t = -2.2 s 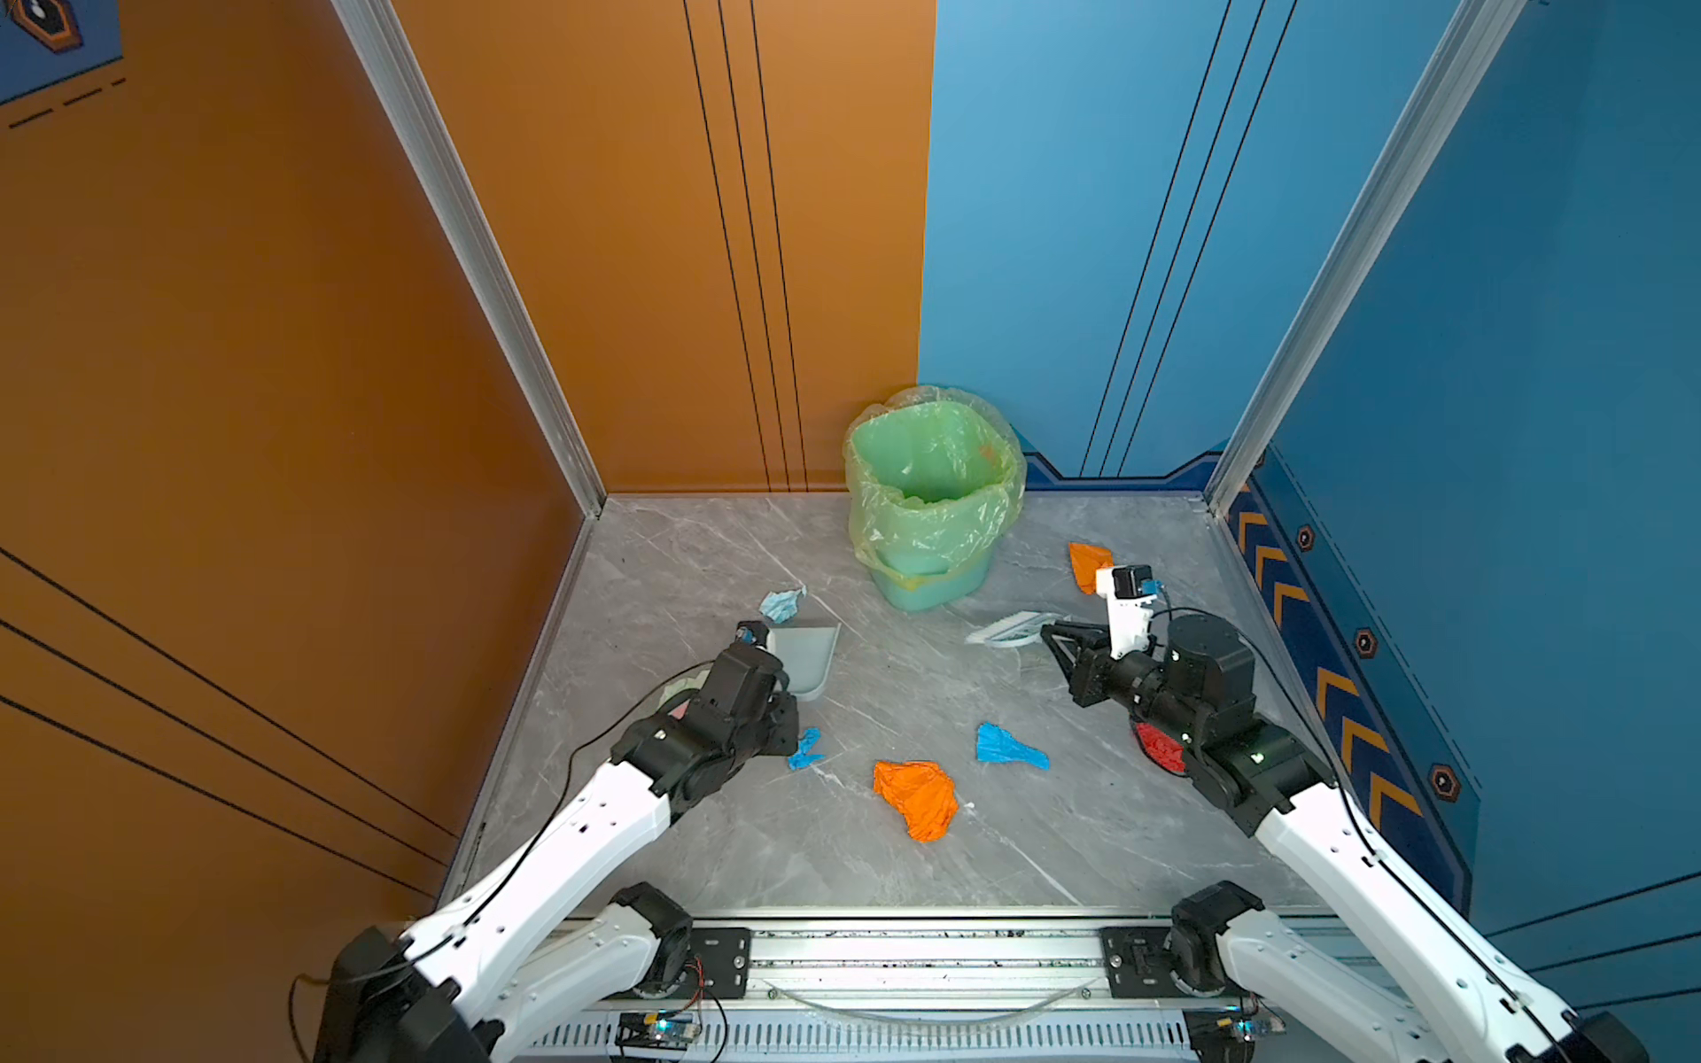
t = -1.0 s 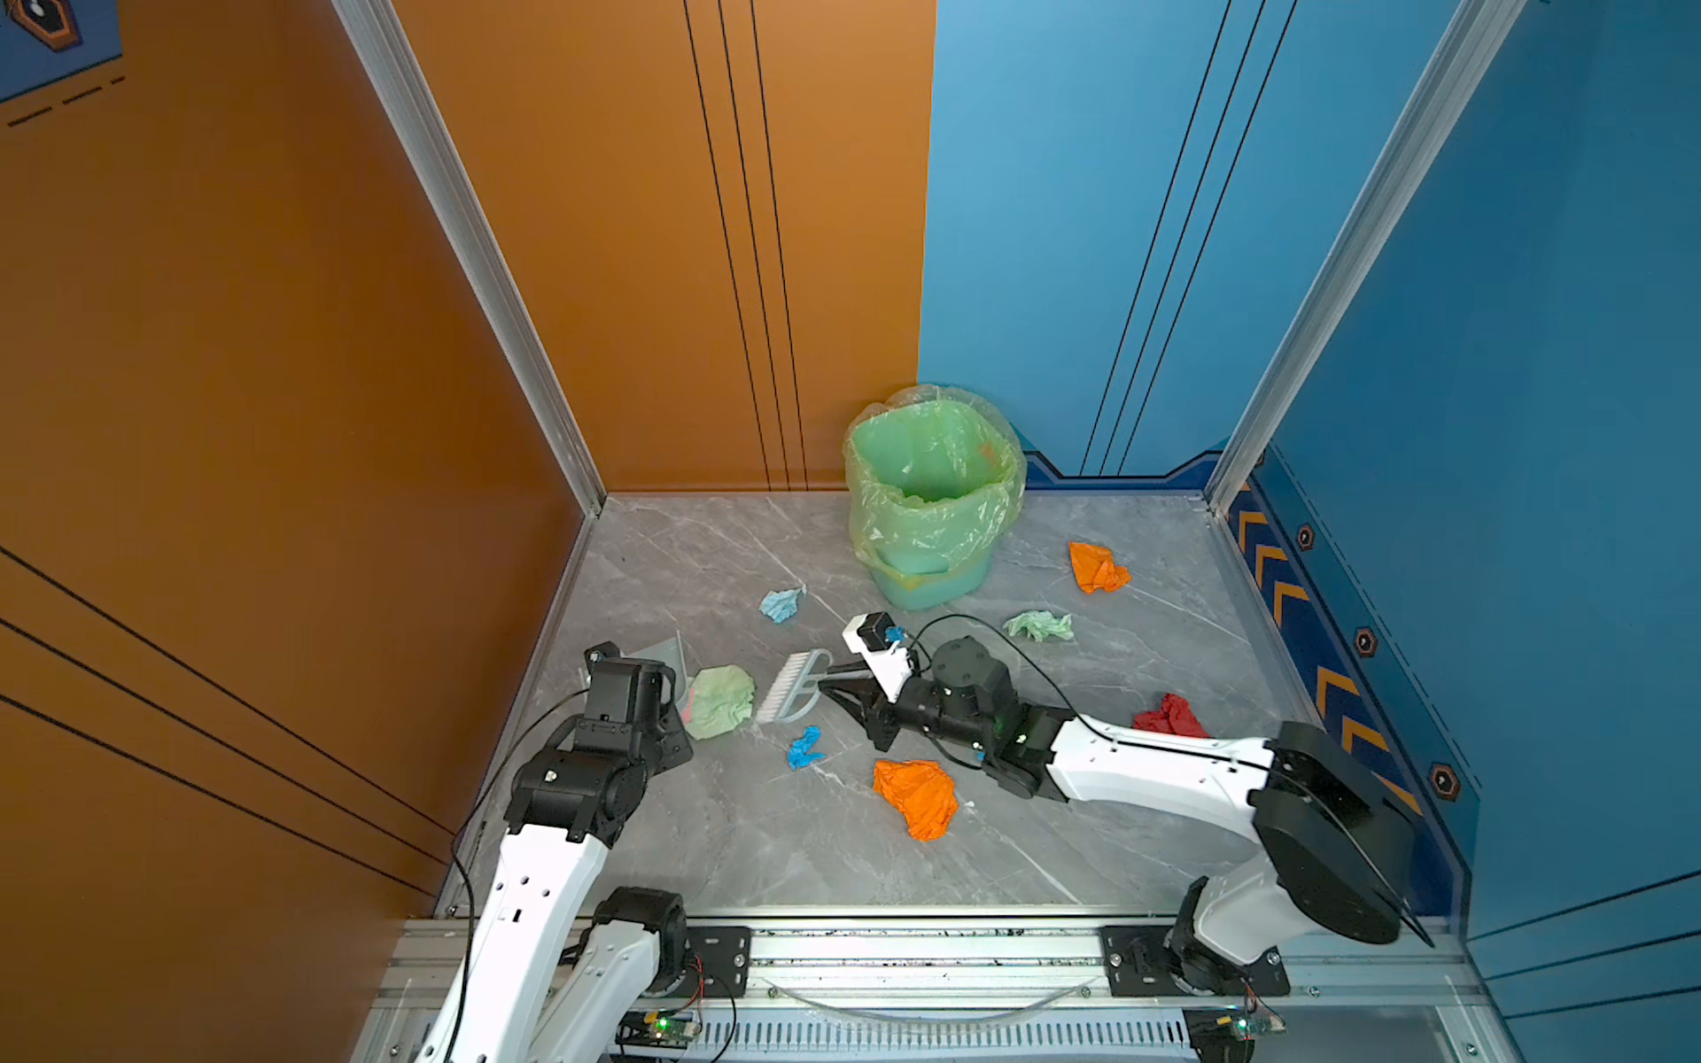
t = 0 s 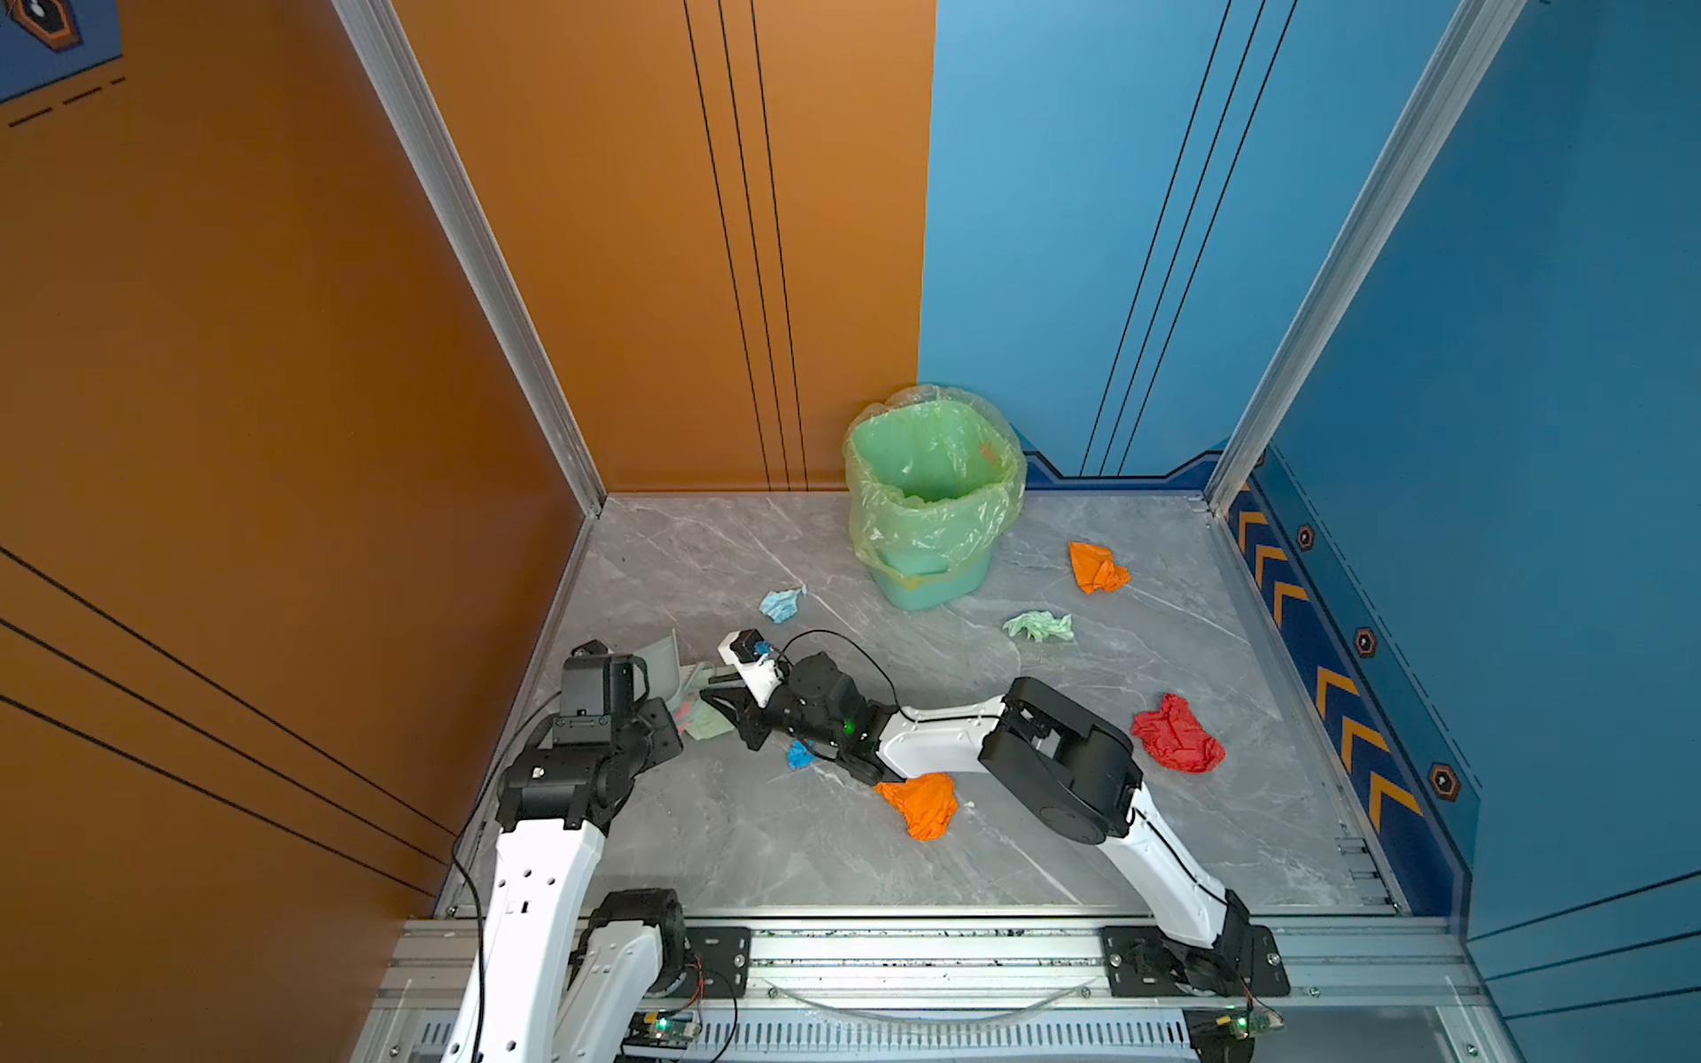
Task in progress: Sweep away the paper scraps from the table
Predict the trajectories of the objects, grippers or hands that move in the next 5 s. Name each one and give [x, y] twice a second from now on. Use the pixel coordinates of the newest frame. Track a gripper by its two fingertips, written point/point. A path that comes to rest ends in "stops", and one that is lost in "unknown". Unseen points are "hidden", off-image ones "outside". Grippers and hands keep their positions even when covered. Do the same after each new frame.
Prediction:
grey dustpan: [648, 672] [654, 667] [663, 665] [715, 680] [712, 678] [712, 680] [722, 687] [737, 696] [760, 708] [800, 723] [819, 729]
grey hand brush: [696, 691] [702, 696] [777, 654] [789, 627] [832, 667] [827, 781] [810, 720] [821, 666] [868, 627] [851, 620] [881, 637]
large pale green paper scrap: [712, 704] [712, 702] [790, 657] [816, 651] [819, 646] [819, 646] [814, 636] [811, 630] [811, 630] [813, 630] [845, 639]
pink paper scrap: [683, 712] [688, 707] [747, 660] [771, 654] [773, 648] [773, 648] [765, 638] stops
small bright blue paper scrap: [805, 747] [805, 747] [805, 747] [805, 747] [805, 747] [805, 747] [792, 697] [785, 667] stops
robot's left gripper: [640, 735]/[656, 728] [644, 730]/[660, 723] [654, 724]/[669, 717] [702, 732]/[717, 727] [699, 727]/[713, 722] [701, 727]/[715, 722] [702, 730]/[716, 725] [719, 748]/[733, 744] [741, 754]/[755, 751] [777, 768]/[791, 768] [788, 771]/[802, 771]
robot's right gripper: [704, 691]/[711, 682] [715, 703]/[722, 694] [798, 664]/[806, 658] [813, 628]/[821, 621] [851, 664]/[858, 655] [845, 775]/[850, 764] [827, 745]/[833, 736] [829, 681]/[835, 673] [884, 626]/[892, 620] [859, 612]/[868, 608] [889, 652]/[898, 647]

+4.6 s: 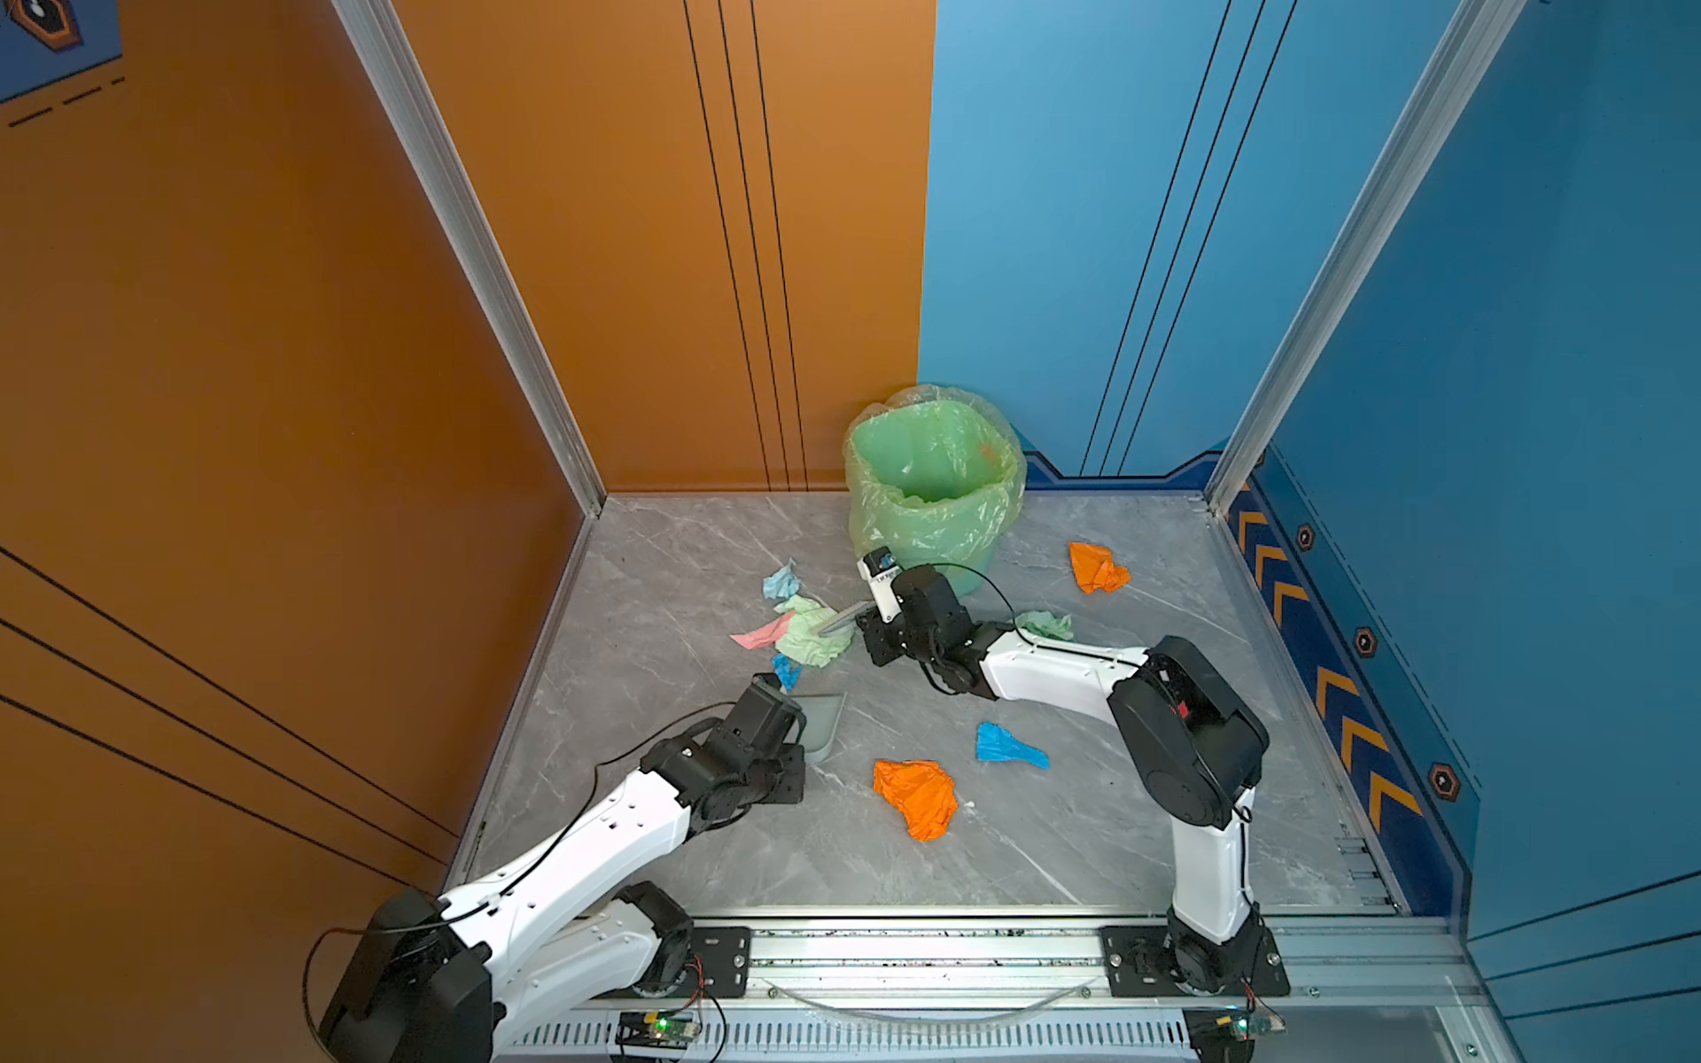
grey dustpan: [808, 725] [821, 730] [835, 728] [843, 723] [844, 718] [847, 715] [848, 713] [850, 704] [853, 691] [845, 640] [845, 569]
grey hand brush: [848, 619] [890, 641] [903, 643] [904, 646] [896, 671] [898, 676] [895, 661] [901, 648] [928, 622] [1021, 632] [1058, 656]
large pale green paper scrap: [813, 630] [853, 641] [866, 648] [867, 653] [860, 672] [854, 699] [857, 700] [860, 690] [864, 675] [858, 622] [858, 547]
robot's left gripper: [781, 771]/[795, 771] [790, 770]/[804, 771] [801, 774]/[814, 775] [811, 770]/[825, 772] [811, 769]/[824, 771] [816, 766]/[829, 768] [822, 762]/[836, 765] [819, 758]/[832, 761] [825, 734]/[838, 738] [818, 684]/[833, 688] [812, 609]/[828, 614]
robot's right gripper: [859, 617]/[868, 613] [901, 654]/[910, 649] [934, 646]/[944, 640] [920, 642]/[930, 638] [911, 675]/[921, 671] [913, 684]/[922, 678] [904, 635]/[914, 630] [887, 682]/[897, 676] [938, 623]/[949, 619] [1037, 643]/[1048, 639] [1074, 666]/[1086, 665]

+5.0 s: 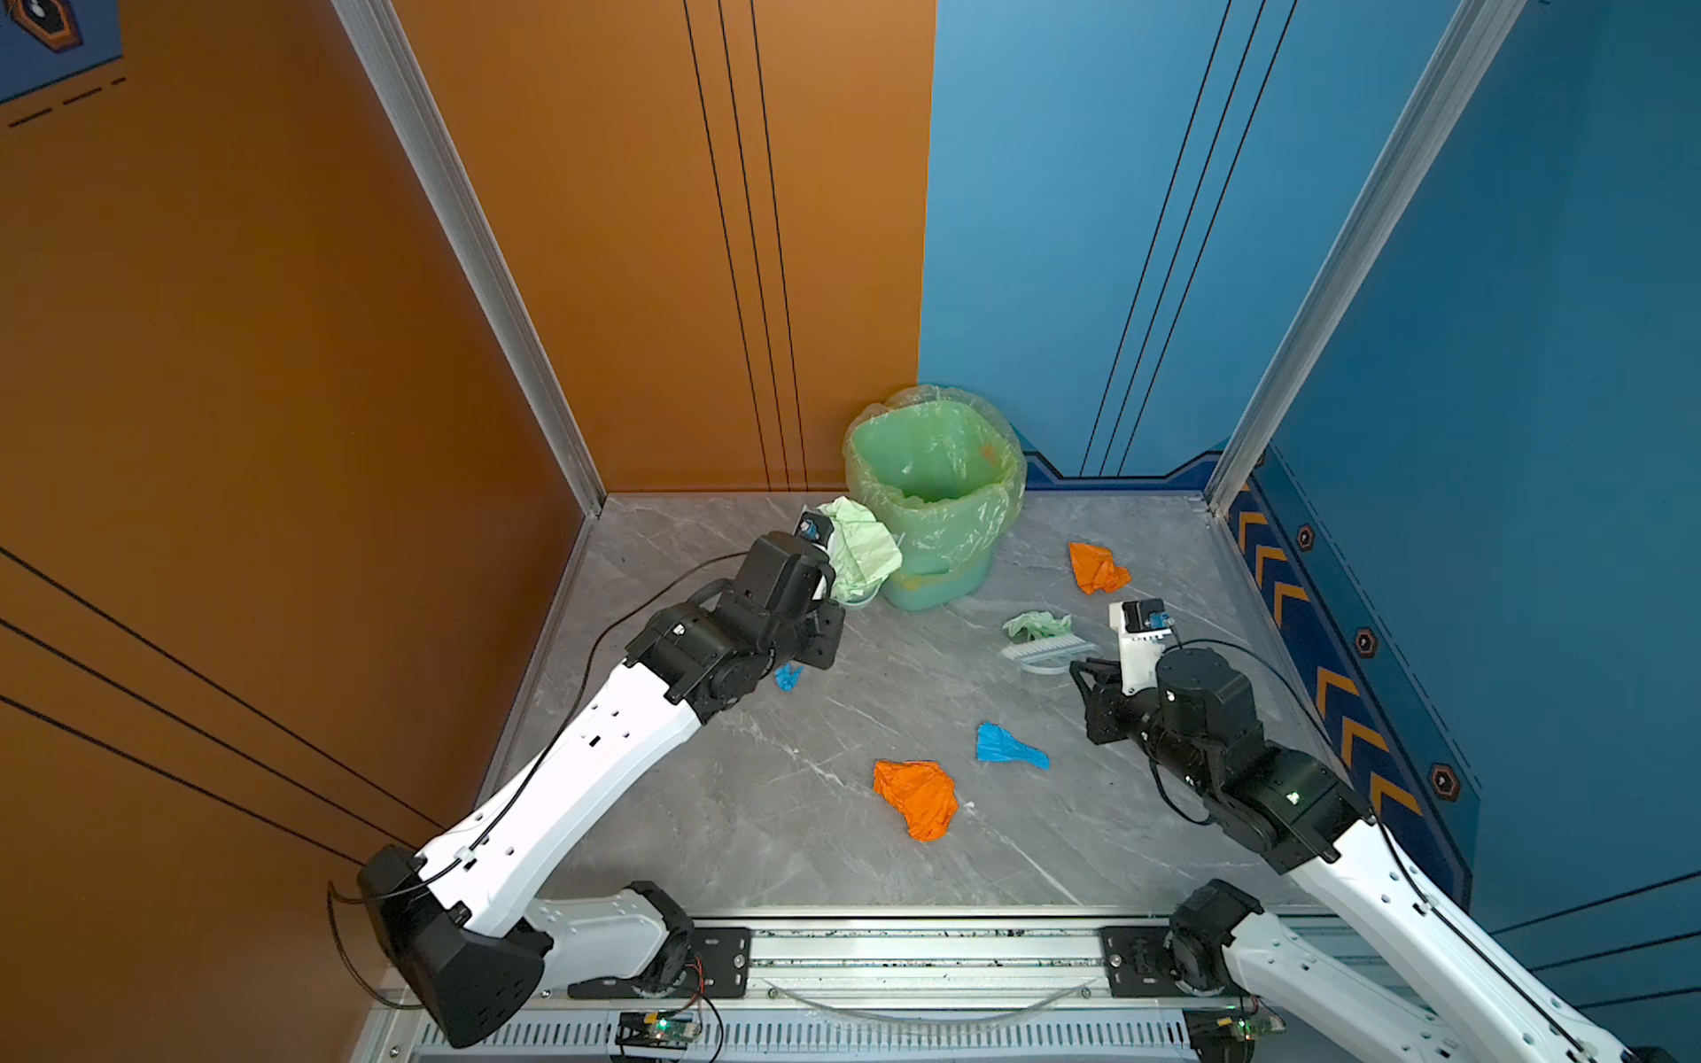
grey dustpan: [845, 569] [840, 489] [869, 438] [881, 428] [889, 426] [893, 420] [891, 418] [888, 413] [873, 398] [851, 429] [819, 534]
grey hand brush: [1058, 656] [1058, 672] [1060, 680] [1060, 680] [1057, 681] [1053, 682] [1054, 679] [1055, 676] [1057, 675] [1045, 661] [995, 640]
large pale green paper scrap: [858, 547] [850, 468] [882, 423] [894, 411] [900, 417] [908, 423] [917, 448] [929, 461] hidden hidden hidden
robot's left gripper: [812, 609]/[828, 613] [808, 531]/[824, 534] [837, 478]/[851, 482] [845, 460]/[859, 465] [851, 466]/[864, 473] [851, 451]/[864, 459] [850, 454]/[860, 464] [849, 445]/[856, 457] [844, 435]/[852, 447] [811, 448]/[823, 457] [776, 572]/[790, 577]
robot's right gripper: [1074, 666]/[1086, 665] [1072, 682]/[1084, 679] [1076, 692]/[1087, 690] [1074, 691]/[1086, 690] [1070, 691]/[1081, 691] [1067, 692]/[1078, 691] [1067, 688]/[1078, 687] [1070, 687]/[1081, 686] [1073, 687]/[1084, 686] [1066, 680]/[1077, 678] [1023, 642]/[1034, 638]

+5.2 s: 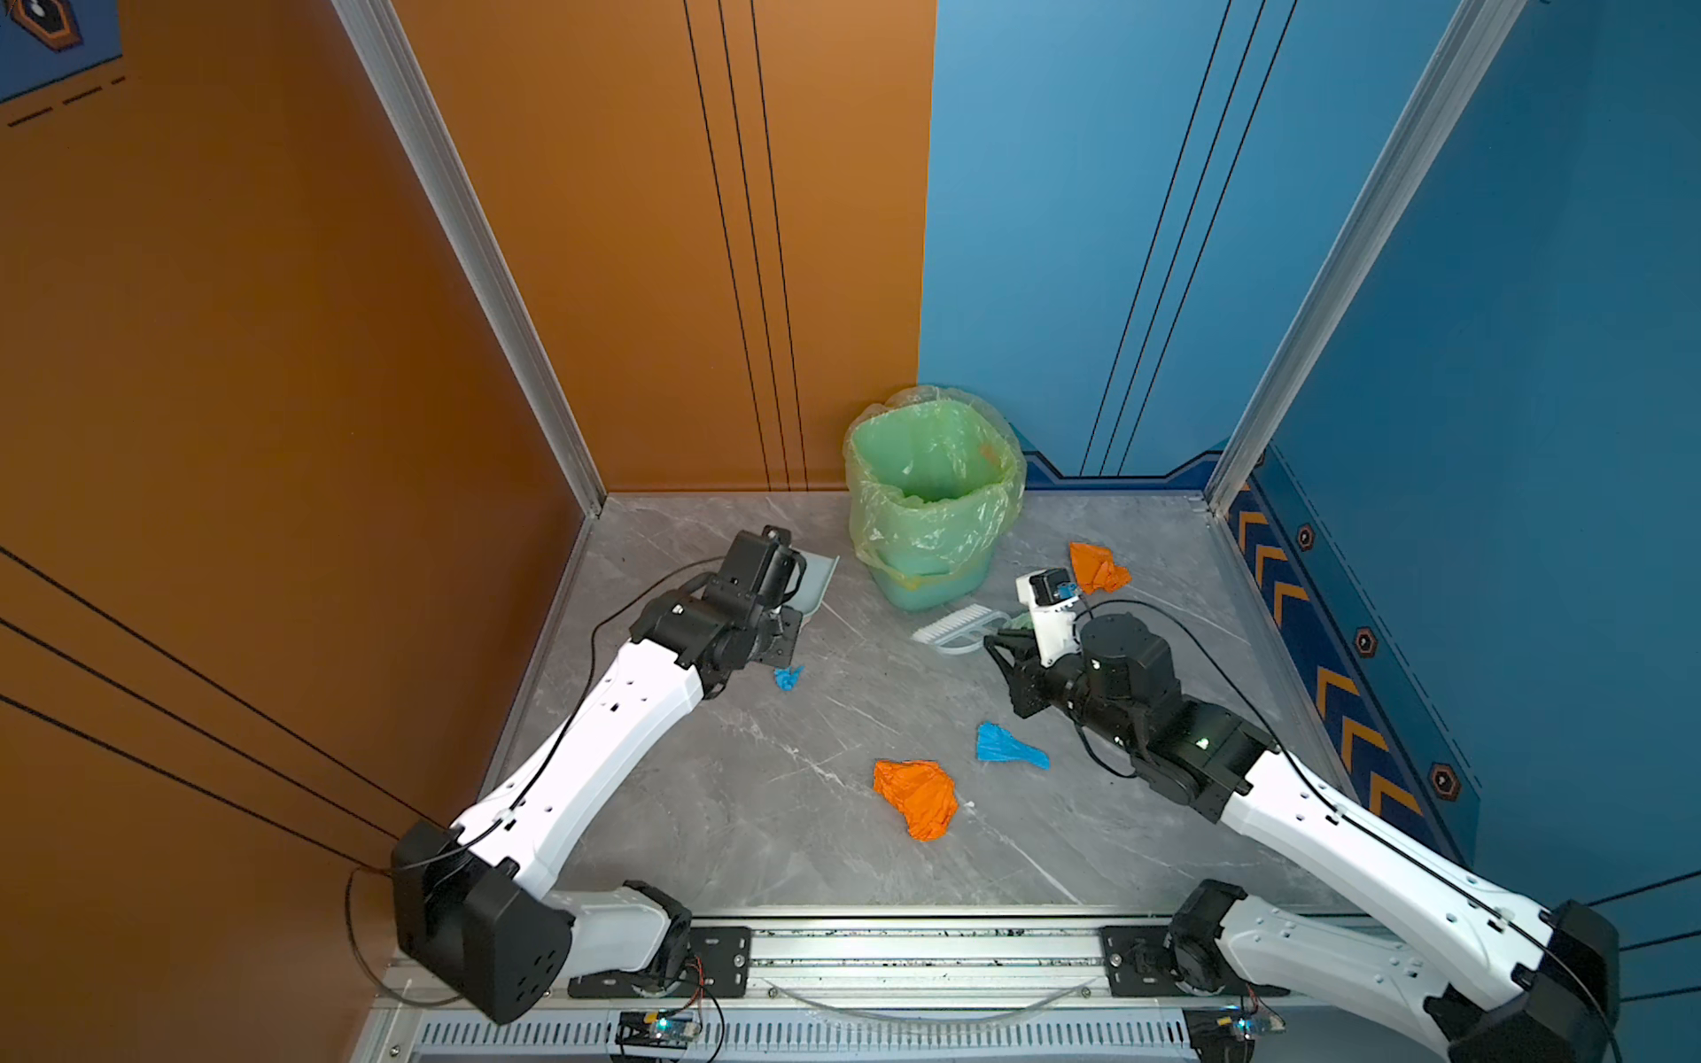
grey dustpan: [803, 585] [786, 654] [775, 716] [781, 733] [787, 731] [787, 720] stops
grey hand brush: [967, 632] [911, 604] [853, 580] [808, 568] [804, 557] [807, 563] [801, 564] [791, 568] [787, 577] [791, 590] [803, 622]
light blue paper scrap: hidden hidden [781, 579] [781, 579] [781, 580] [781, 582] [781, 582] [781, 582] [781, 586] [783, 600] [792, 630]
robot's left gripper: [758, 621]/[773, 625] [744, 717]/[759, 717] [749, 773]/[763, 771] [757, 786]/[771, 784] [765, 787]/[779, 785] [769, 781]/[783, 780] stops
robot's right gripper: [988, 640]/[999, 636] [931, 628]/[943, 623] [864, 588]/[875, 584] [815, 577]/[826, 572] [820, 556]/[832, 553] [820, 571]/[830, 568] [809, 570]/[819, 568] [799, 574]/[809, 572] [799, 585]/[808, 582] [805, 600]/[814, 597] [821, 633]/[830, 629]

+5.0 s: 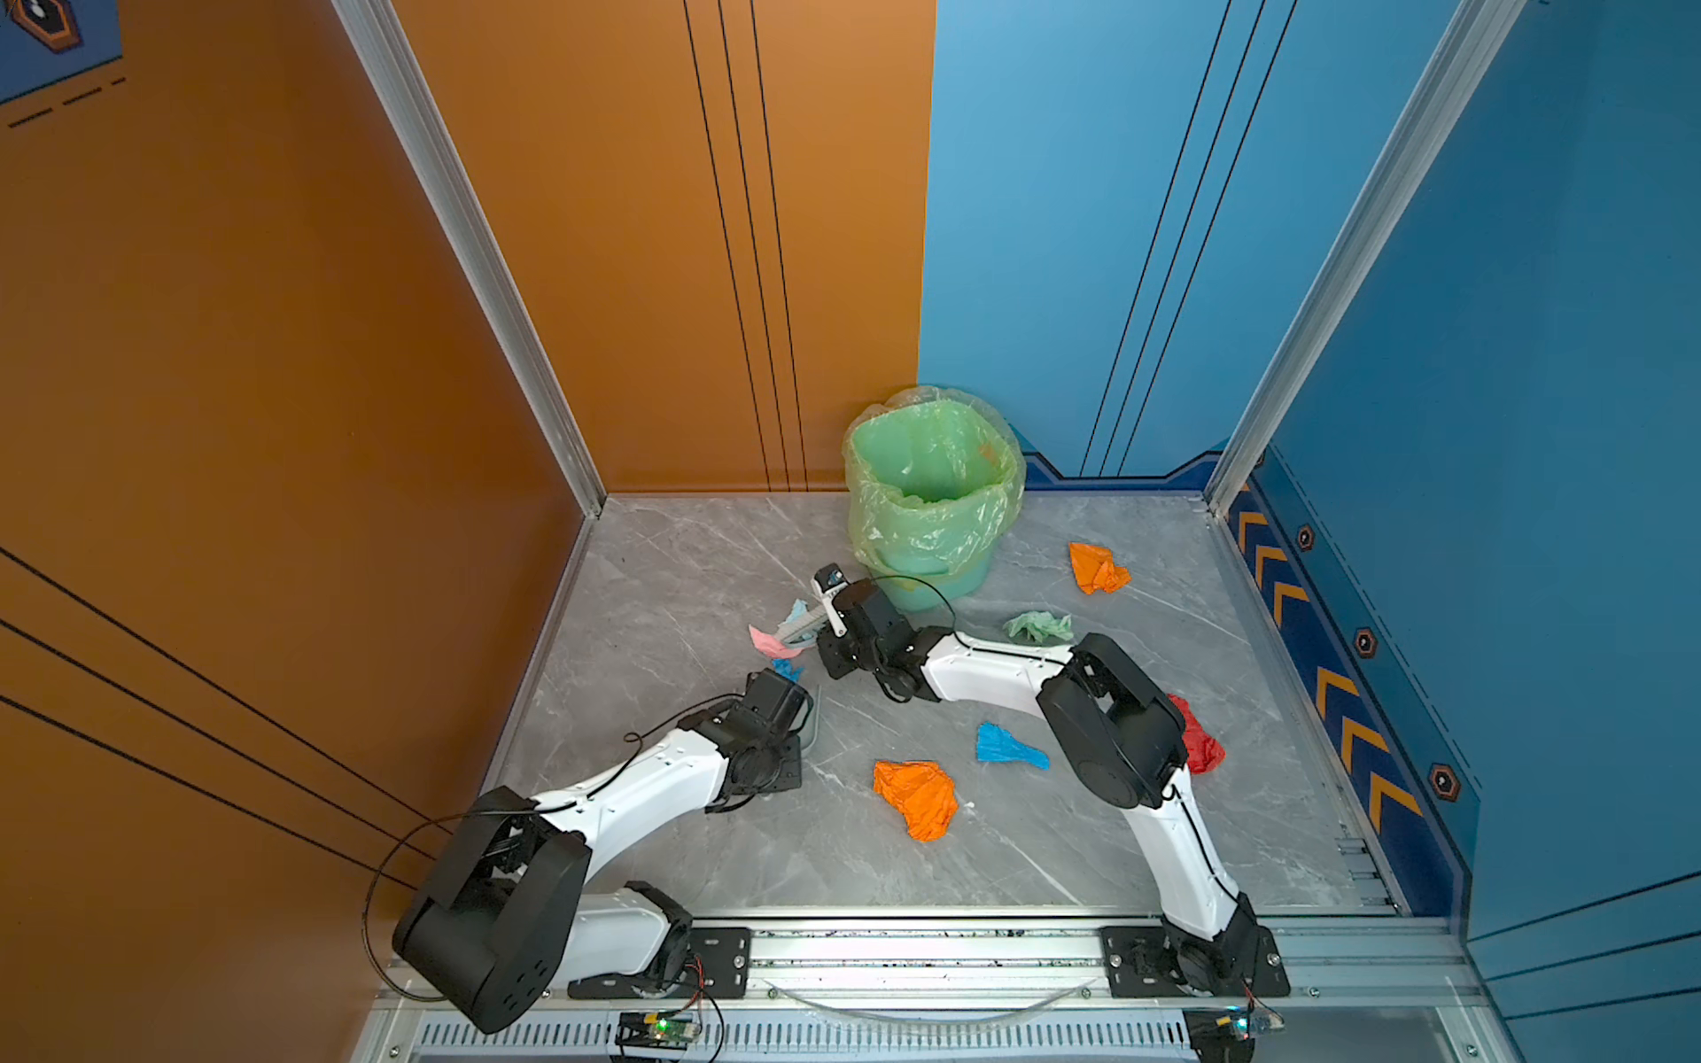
grey dustpan: [781, 712] [781, 712] [781, 712] [781, 712] [781, 712] [785, 712] [793, 706] [800, 666] [804, 614] [803, 547] [822, 484]
grey hand brush: [803, 622] [803, 670] [808, 670] [822, 665] [828, 676] [841, 671] [889, 660] [946, 663] [1002, 668] [1028, 678] [1032, 683]
pink paper scrap: [773, 643] hidden hidden hidden hidden hidden hidden hidden hidden hidden [773, 465]
light blue paper scrap: [792, 630] [789, 664] [797, 683] [800, 691] [800, 694] [802, 696] [807, 692] [810, 656] [811, 605] [806, 537] [825, 476]
small bright blue paper scrap: [784, 672] [797, 712] [797, 712] [797, 712] hidden hidden hidden hidden [790, 621] [785, 557] [802, 503]
robot's left gripper: [768, 771]/[781, 770] [768, 771]/[782, 769] [768, 771]/[782, 769] [768, 771]/[782, 769] [768, 771]/[782, 770] [768, 770]/[782, 769] [773, 763]/[787, 763] [772, 722]/[786, 723] [766, 664]/[781, 665] [760, 588]/[776, 590] [778, 530]/[794, 533]
robot's right gripper: [821, 633]/[830, 629] [821, 677]/[829, 670] [820, 686]/[827, 679] [843, 661]/[852, 656] [845, 669]/[854, 664] [858, 679]/[866, 672] [899, 654]/[909, 647] [966, 662]/[976, 657] [1018, 674]/[1029, 669] [1044, 685]/[1055, 681] [1046, 691]/[1057, 687]

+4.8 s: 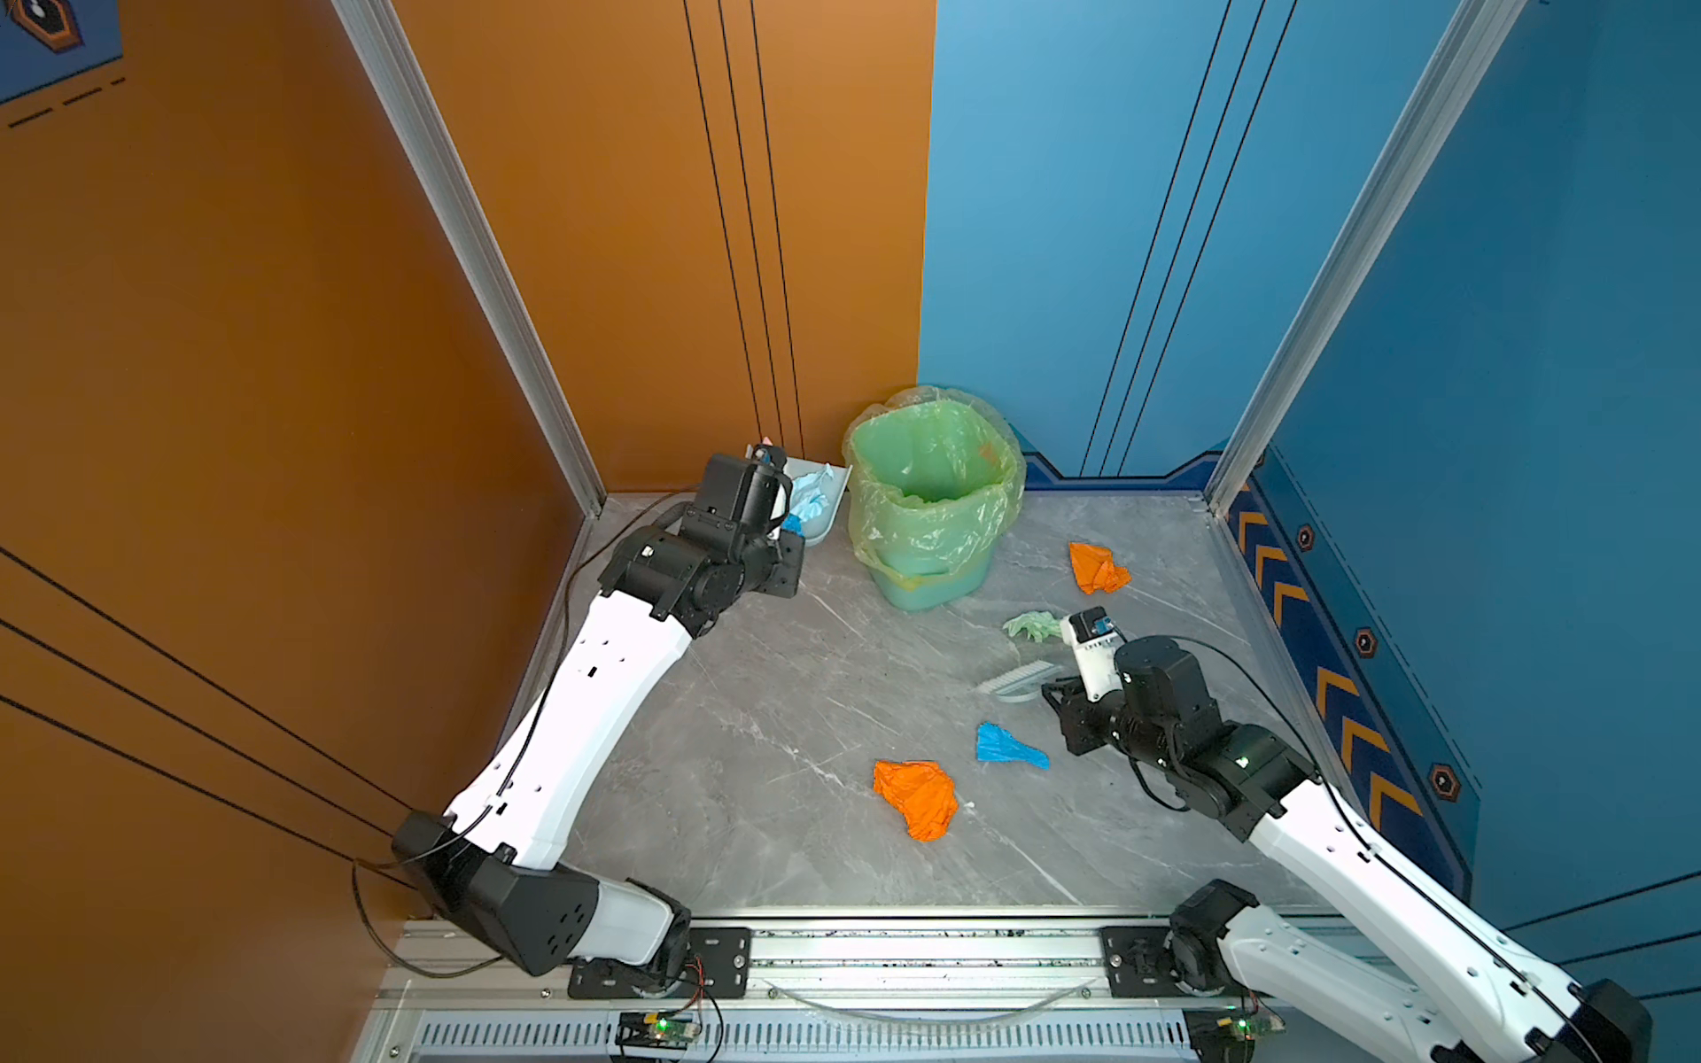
grey dustpan: [811, 502] [840, 457] [884, 426] [914, 408] [922, 415] [931, 415] [927, 415] [925, 416] [923, 417] [924, 415] [923, 398]
pink paper scrap: [773, 465] hidden hidden [887, 364] [914, 381] [945, 396] [957, 415] [963, 443] [969, 470] hidden hidden
light blue paper scrap: [811, 494] [845, 449] [891, 424] [926, 416] [944, 438] [957, 449] hidden hidden hidden hidden hidden
small bright blue paper scrap: [789, 521] [821, 476] [862, 445] [890, 428] hidden hidden hidden hidden hidden hidden hidden
robot's left gripper: [768, 550]/[784, 552] [798, 500]/[813, 503] [849, 467]/[863, 470] [877, 444]/[890, 450] [880, 449]/[890, 460] [882, 450]/[890, 462] [881, 445]/[887, 458] [879, 441]/[883, 454] [884, 435]/[885, 449] [886, 428]/[886, 442] [885, 413]/[885, 426]

